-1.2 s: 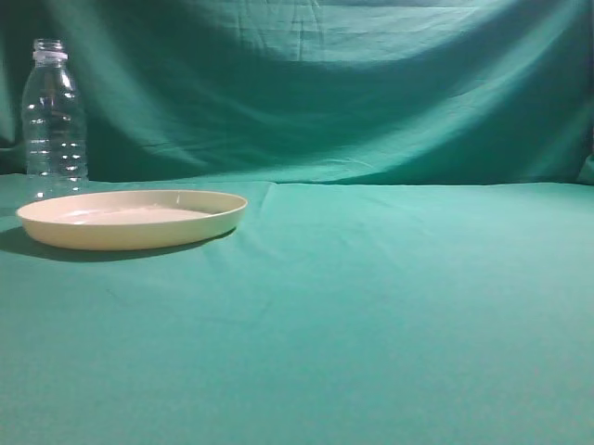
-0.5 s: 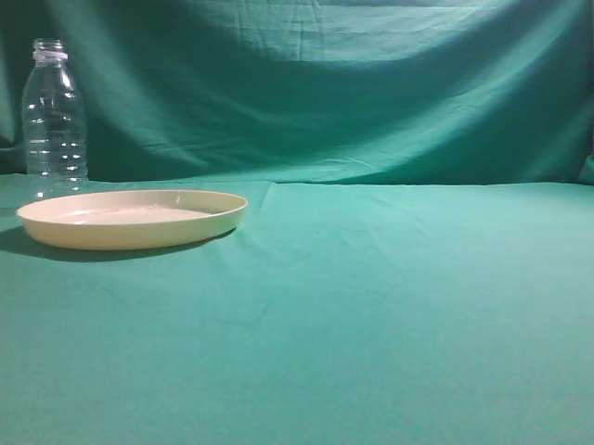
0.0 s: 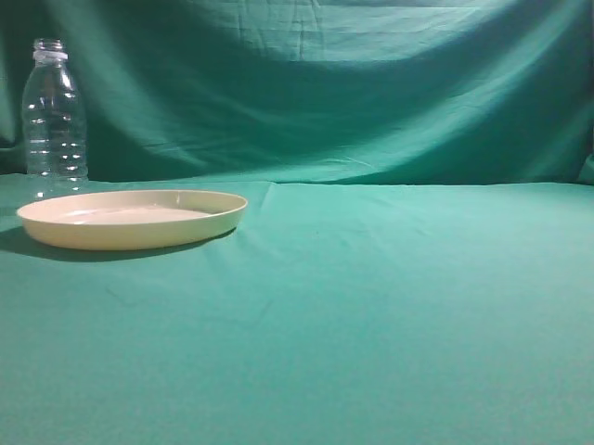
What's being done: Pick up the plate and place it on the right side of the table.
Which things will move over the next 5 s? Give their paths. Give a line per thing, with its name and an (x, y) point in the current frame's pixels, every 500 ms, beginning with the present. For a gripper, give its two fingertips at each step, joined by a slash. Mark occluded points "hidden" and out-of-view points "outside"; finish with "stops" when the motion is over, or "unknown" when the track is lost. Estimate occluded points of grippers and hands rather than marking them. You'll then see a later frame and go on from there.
cream plate: (132, 219) (132, 219) (132, 219) (132, 219) (140, 214) (236, 160) (330, 113) (403, 151) (477, 190) (548, 226) (548, 226)
black robot gripper: outside outside (432, 44)/(454, 51) (237, 140)/(301, 145) (213, 204)/(278, 202) (307, 134)/(342, 132) (394, 70)/(401, 68) outside outside outside outside

